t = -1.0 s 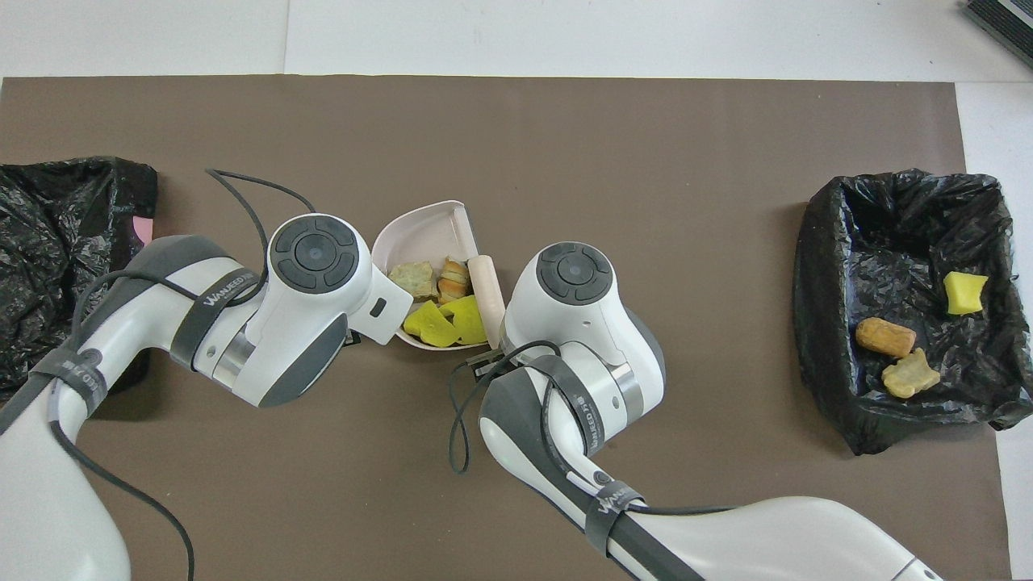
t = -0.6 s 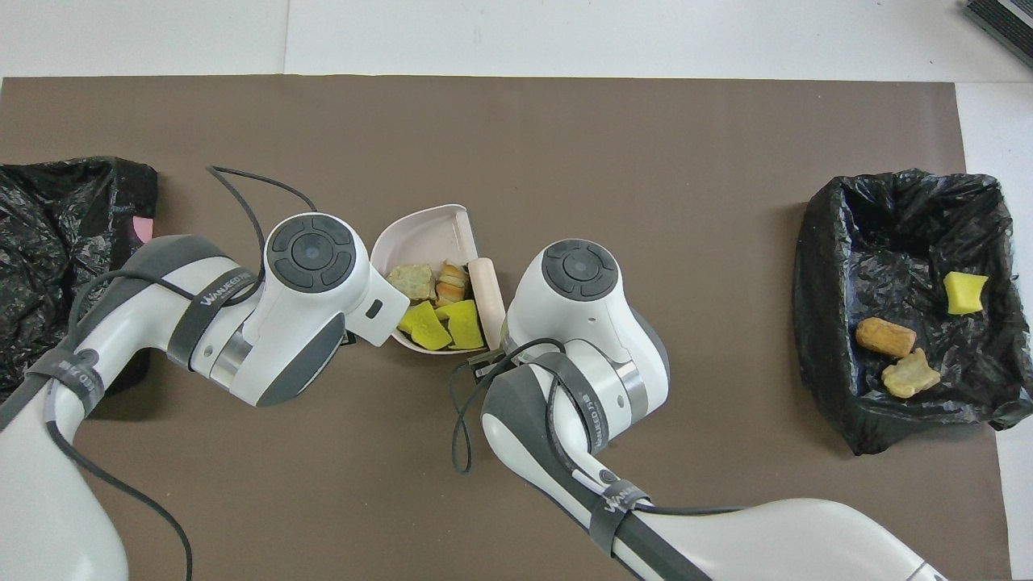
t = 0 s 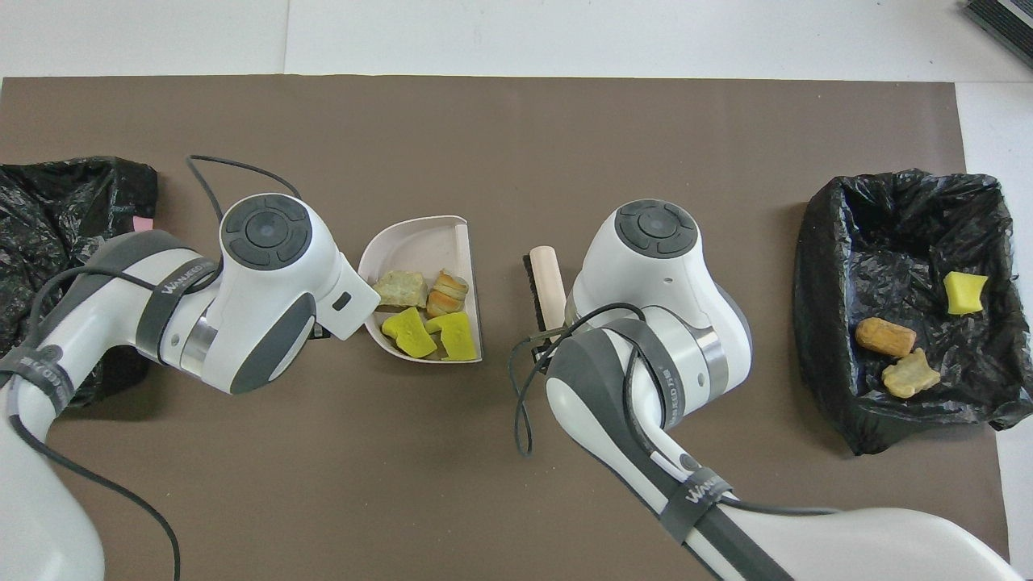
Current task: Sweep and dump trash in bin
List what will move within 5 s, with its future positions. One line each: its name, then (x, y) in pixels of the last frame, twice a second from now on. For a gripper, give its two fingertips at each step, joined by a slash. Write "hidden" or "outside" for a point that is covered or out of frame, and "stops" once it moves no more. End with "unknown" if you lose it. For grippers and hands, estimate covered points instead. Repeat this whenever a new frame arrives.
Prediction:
beige dustpan: (403, 292) (241, 253) (68, 250) (18, 244) hidden hidden hidden (82, 253) (228, 220) (352, 211) (432, 219)
beige hand brush: (560, 341) hidden (505, 450) (495, 469) (493, 476) stops
pale bread chunk: (399, 289) (234, 254) (41, 259) hidden hidden (6, 292) (5, 292) hidden hidden hidden (5, 292)
orange striped pastry piece: (447, 292) (295, 255) (105, 250) (33, 271) (34, 286) (36, 286) (36, 286) hidden hidden hidden (36, 286)
yellow sponge piece: (408, 332) (247, 301) (60, 306) hidden hidden hidden hidden hidden hidden hidden hidden
yellow sponge piece: (454, 334) (297, 303) (116, 299) (43, 321) (26, 344) stops
robot's left gripper: (302, 293)/(301, 273) (138, 271)/(137, 249) outside outside outside outside outside outside (195, 290)/(175, 277) (373, 285)/(352, 280) (452, 281)/(431, 279)
robot's right gripper: (589, 376)/(573, 379) (565, 420)/(548, 422) (524, 481)/(506, 483) (509, 504)/(493, 506) (511, 506)/(495, 508) (529, 508)/(481, 514) (559, 469)/(487, 471) (649, 371)/(571, 373) (782, 300)/(703, 309) (858, 288)/(775, 294) (937, 277)/(853, 280)

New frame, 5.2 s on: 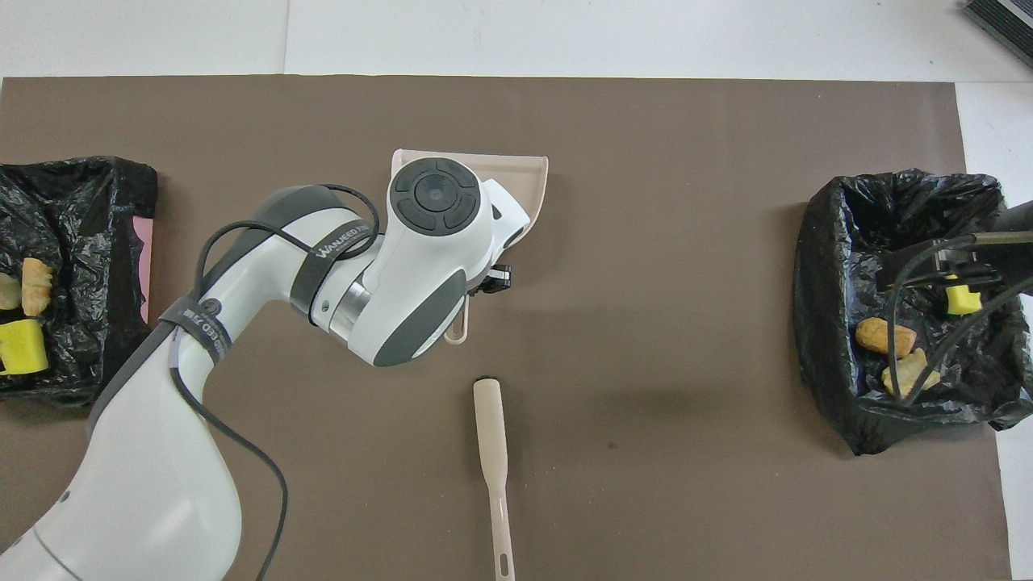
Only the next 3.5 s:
beige dustpan: (468, 223) (492, 240) stops
robot's left gripper: (474, 287)/(454, 286) (497, 299)/(477, 298) (509, 294)/(462, 293) (447, 262)/(380, 259) (300, 273)/(222, 263) (140, 293)/(46, 272) (91, 290)/outside (97, 287)/outside
robot's right gripper: (971, 279)/(884, 279) (999, 284)/(909, 281) stops

